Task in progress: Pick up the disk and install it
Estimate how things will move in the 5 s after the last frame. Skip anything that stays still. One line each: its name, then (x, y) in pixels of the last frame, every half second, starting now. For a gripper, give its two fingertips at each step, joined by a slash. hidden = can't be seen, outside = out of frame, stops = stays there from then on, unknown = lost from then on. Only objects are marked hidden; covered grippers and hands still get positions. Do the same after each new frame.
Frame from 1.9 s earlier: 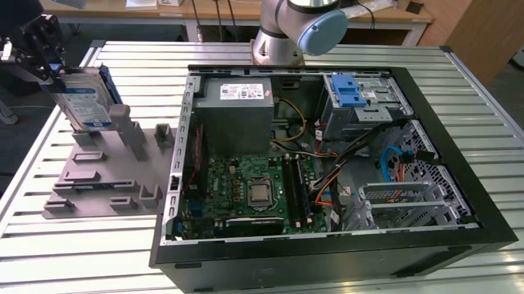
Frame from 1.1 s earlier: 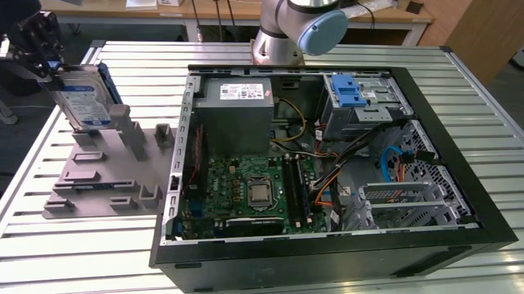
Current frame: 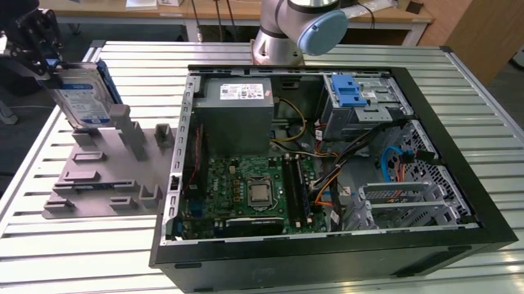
hard disk in blue caddy: (85, 95) (84, 93) (83, 92) (82, 90) (81, 88) (80, 86) (78, 85) (78, 84) stops
gripper: (65, 80)/(59, 90) (64, 79)/(58, 89) (63, 77)/(57, 87) (62, 75)/(56, 85) (60, 73)/(54, 83) (59, 71)/(53, 80) (58, 69)/(52, 79) (57, 68)/(51, 78) (57, 67)/(50, 77) stops

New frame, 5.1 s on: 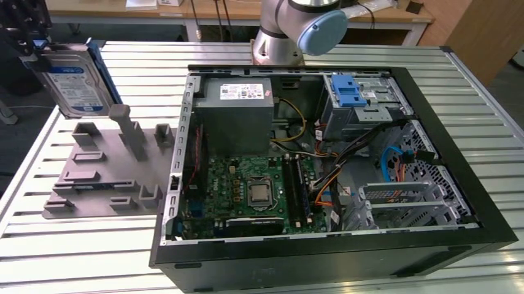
hard disk in blue caddy: (76, 80) (75, 79) (74, 78) (73, 77) (72, 76) (72, 74) (71, 73) (70, 72) stops
gripper: (55, 64)/(48, 74) (54, 63)/(47, 73) (54, 62)/(47, 72) (53, 61)/(46, 71) (52, 60)/(45, 69) (51, 58)/(44, 68) (50, 57)/(43, 67) (49, 56)/(42, 65) stops

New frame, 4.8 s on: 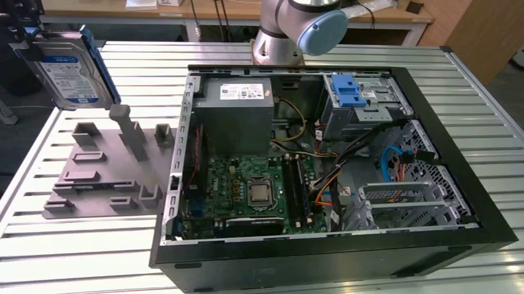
hard disk in blue caddy: (69, 70) (68, 69) (67, 67) (66, 66) (65, 65) (63, 62) (62, 60) (59, 55) (54, 47) (49, 38) (45, 30)
gripper: (48, 53)/(41, 63) (47, 52)/(40, 62) (46, 51)/(39, 60) (45, 49)/(37, 58) (44, 47)/(36, 57) (43, 46)/(35, 56) (42, 44)/(34, 53) (38, 38)/(30, 47) (31, 28)/(23, 37) (25, 19)/(16, 28) (20, 10)/(10, 19)

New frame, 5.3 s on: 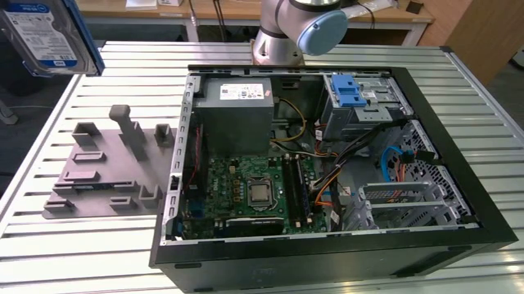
hard disk in blue caddy: (42, 25) (40, 24) (38, 23) (37, 21) (36, 21) (39, 23) (40, 26) (39, 29) (44, 31) (52, 32) (61, 32)
gripper: (16, 4)/(6, 13) outside outside outside outside outside (14, 0)/(3, 10) (11, 4)/outside (15, 6)/(4, 16) (24, 7)/(14, 17) (34, 7)/(24, 17)

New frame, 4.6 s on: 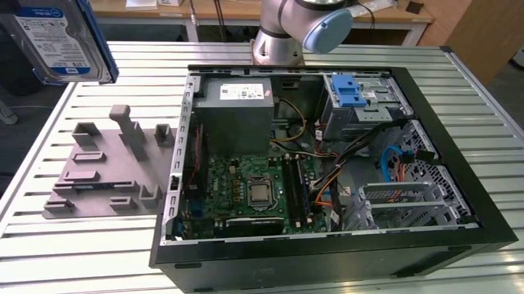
hard disk in blue caddy: (54, 32) (63, 32) (68, 34) (69, 37) (70, 39) (70, 42) (73, 44) (76, 45) (80, 47) (84, 48) (87, 50)
gripper: (26, 7)/(16, 17) (37, 7)/(27, 17) (42, 7)/(33, 17) (43, 9)/(33, 19) (42, 12)/(32, 23) (41, 16)/(31, 26) (43, 18)/(33, 29) (47, 20)/(37, 31) (52, 21)/(42, 32) (57, 22)/(47, 34) (60, 24)/(51, 36)

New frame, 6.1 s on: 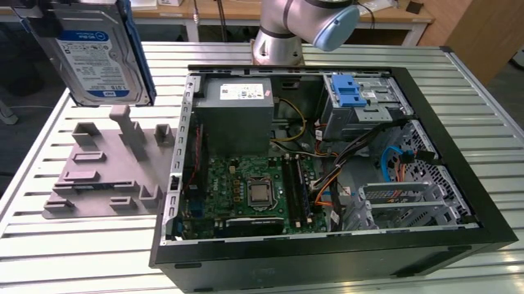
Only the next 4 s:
hard disk in blue caddy: (95, 54) (99, 56) (104, 58) (113, 60) (120, 62) (126, 64) (131, 66) (136, 68) (141, 69)
gripper: (67, 27)/(58, 39) (69, 30)/(60, 42) (75, 32)/(66, 44) (85, 33)/(77, 45) (96, 34)/(88, 46) (106, 35)/(99, 47) (111, 36)/(104, 49) (112, 40)/(105, 53) (114, 43)/(107, 56)

